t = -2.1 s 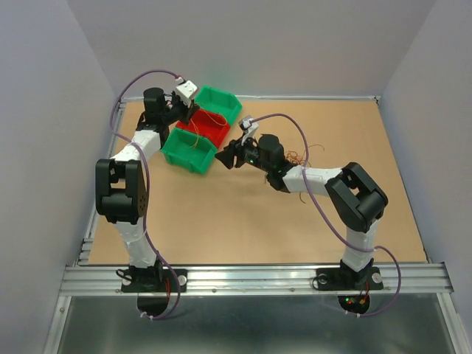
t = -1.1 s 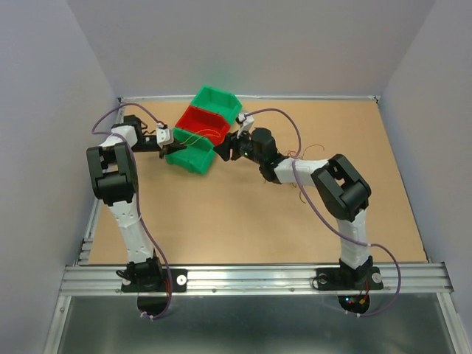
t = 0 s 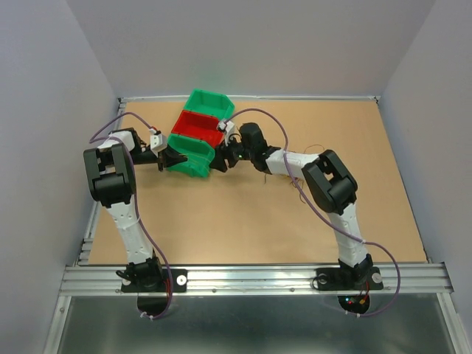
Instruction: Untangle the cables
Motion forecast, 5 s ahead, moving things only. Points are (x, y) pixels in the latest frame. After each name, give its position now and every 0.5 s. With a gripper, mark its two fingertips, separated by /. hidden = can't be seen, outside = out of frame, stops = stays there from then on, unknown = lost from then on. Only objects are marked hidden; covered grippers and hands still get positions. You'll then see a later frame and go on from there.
thin yellow cable: (198, 158) (196, 155) (191, 148) (189, 145) (186, 144) (184, 146) (184, 147) (190, 151) (191, 151) stops
robot's left gripper: (187, 158)/(187, 158) (186, 154)/(186, 154) (185, 148)/(185, 148) (185, 151)/(185, 151) (180, 143)/(180, 144) (171, 127)/(183, 142) (168, 116)/(181, 130) (154, 93)/(174, 113) (143, 106)/(164, 119) (140, 110)/(160, 122) (143, 117)/(166, 129)
robot's right gripper: (209, 166)/(215, 158) (207, 168)/(207, 168) (202, 156)/(202, 156) (197, 151)/(197, 151) (195, 155)/(195, 155) (194, 155)/(194, 155) (194, 156)/(195, 155) (195, 159)/(202, 153) (191, 150)/(200, 141) (191, 161)/(200, 150) (195, 165)/(207, 148)

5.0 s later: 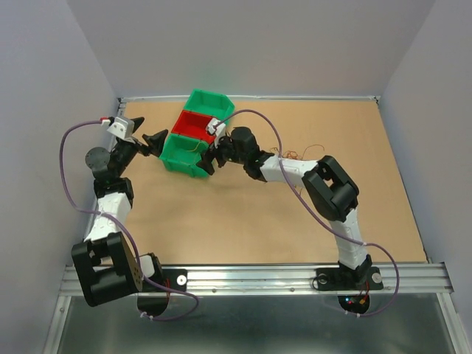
joined green and red bins: (197, 133) (197, 133) (196, 133) (195, 133) (195, 133) (197, 134) (203, 146) (201, 156) stops
thin yellow cable: (195, 149) (195, 149) (192, 150) hidden (181, 147) (181, 143) (187, 153) hidden (214, 186) (212, 184) (211, 184)
robot's left gripper: (144, 118)/(166, 129) (149, 121)/(171, 132) (148, 122)/(171, 133) (143, 117)/(165, 124) (143, 121)/(164, 124) (149, 127)/(167, 128) (151, 127)/(169, 129) (157, 124)/(176, 131) (161, 124)/(181, 134) (174, 127)/(194, 140) (172, 131)/(192, 141)
robot's right gripper: (196, 165)/(207, 147) (197, 163)/(204, 141) (193, 167)/(199, 145) (189, 160)/(195, 142) (185, 154)/(185, 154) (188, 165)/(188, 165) (194, 184)/(194, 184) (190, 182)/(194, 175) (197, 181)/(210, 166) (219, 192)/(238, 181) (223, 195)/(224, 195)

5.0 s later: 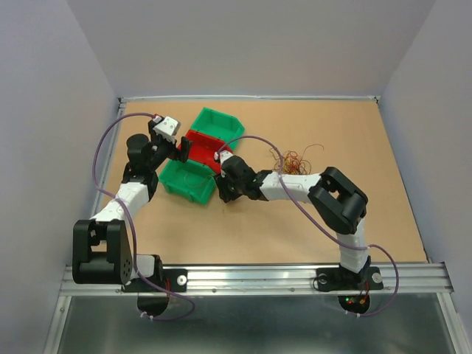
thin yellow cable: (211, 184) (210, 185) (191, 172) (182, 169) (179, 175) (182, 175) (185, 173) (186, 173) (186, 173) hidden (186, 173)
robot's left gripper: (172, 131)/(192, 141) (169, 128)/(190, 138) (168, 128)/(188, 138) (146, 125)/(168, 130) (141, 126)/(162, 128) (141, 126)/(162, 128) (145, 123)/(166, 127) (203, 133)/(220, 150) (267, 140)/(271, 162) (281, 153)/(280, 170) (289, 177)/(289, 177)
robot's right gripper: (221, 196)/(227, 192) (219, 194)/(219, 194) (201, 174)/(201, 174) (195, 177)/(195, 177) (191, 184)/(191, 183) (188, 180)/(195, 173) (196, 176)/(208, 165) (272, 151)/(290, 151) (298, 153)/(316, 159) (328, 132)/(347, 142) (318, 145)/(337, 151)

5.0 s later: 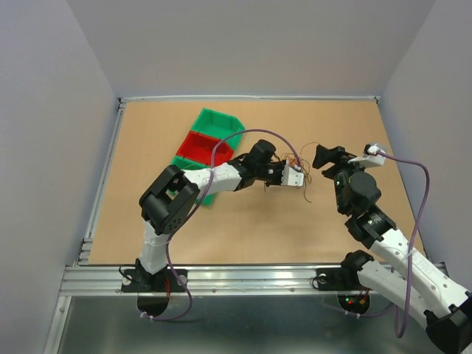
thin brown cable: (294, 165) (267, 190) (260, 188) (260, 174) (271, 126) (242, 87) (159, 55) (187, 72) (203, 114) (198, 99) (207, 88)
tangled bundle of thin cables: (295, 167) (269, 198) (262, 201) (263, 193) (271, 186) (308, 191) stops
robot's left gripper: (289, 177)/(289, 177) (276, 172)/(276, 172) (265, 159)/(265, 159) (263, 156)/(263, 156) (272, 59)/(272, 59) (196, 27)/(196, 27) (135, 16)/(135, 16) (166, 41)/(166, 41) (201, 101)/(201, 101) (180, 44)/(180, 44) (189, 36)/(189, 36)
robot's right gripper: (318, 145)/(337, 151) (283, 157)/(301, 160) (278, 163)/(296, 160) (256, 194)/(268, 182) (265, 176)/(266, 175) (314, 165)/(318, 166) (321, 170)/(326, 172) (306, 166)/(323, 170) (304, 164)/(321, 168) stops

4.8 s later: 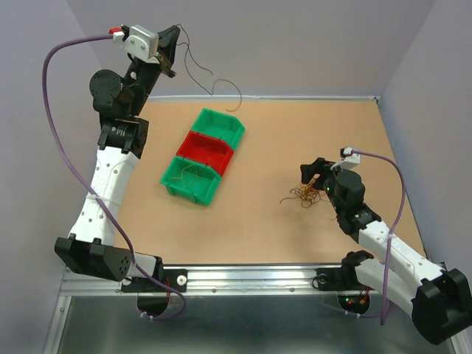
thin brown cable: (205, 75) (210, 107) (215, 134) (198, 138) (203, 146) (210, 154) stops
robot's left gripper: (178, 27)/(178, 27) (205, 73)/(205, 73) (208, 99)/(208, 99) (177, 103)/(177, 103) (173, 114)/(173, 114) (207, 134)/(207, 134) (200, 149)/(206, 156) (188, 130)/(202, 142) (192, 140)/(203, 149) (191, 140)/(201, 148) (186, 137)/(197, 145)
robot's right gripper: (303, 164)/(320, 167) (303, 164)/(320, 167) (303, 163)/(320, 166) (302, 164)/(319, 166) (301, 165)/(318, 167) (300, 166)/(317, 167) (279, 174)/(293, 172) (232, 166)/(239, 164) (225, 161)/(227, 161) (223, 157)/(225, 157) (226, 157)/(226, 157)

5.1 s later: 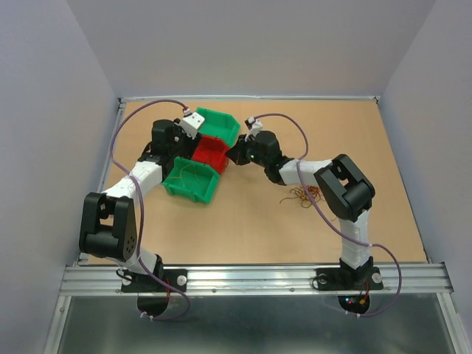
joined green and red bins: (201, 156) (201, 156) (203, 160) (216, 169) stops
thin yellow cable: (185, 173) (185, 173) (186, 175) (193, 182) (193, 182) hidden hidden hidden hidden (193, 182) hidden
thin brown cable: (211, 156) (208, 154) (204, 157) (216, 168) (218, 168) (218, 168) hidden hidden hidden (218, 168) (218, 168)
tangled bundle of thin cables: (310, 192) (310, 192) (310, 192) (310, 192) (310, 192) (310, 192) (310, 192) (309, 191) (288, 177) (290, 175) (295, 171)
robot's left gripper: (184, 136)/(196, 144) (181, 135)/(193, 142) (174, 131)/(186, 138) (170, 131)/(186, 138) (166, 124)/(190, 133) (256, 146)/(267, 168) (248, 158)/(260, 180) (246, 152)/(260, 174) (251, 157)/(262, 181) (267, 180)/(269, 206) (273, 179)/(276, 204)
robot's right gripper: (224, 154)/(224, 154) (207, 139)/(207, 139) (205, 167)/(205, 167) (219, 177)/(229, 166) (285, 153)/(309, 156) (308, 182)/(331, 190) (313, 170)/(329, 176) (312, 182)/(312, 182) (289, 169)/(289, 169) (293, 167)/(293, 167) (301, 162)/(301, 162)

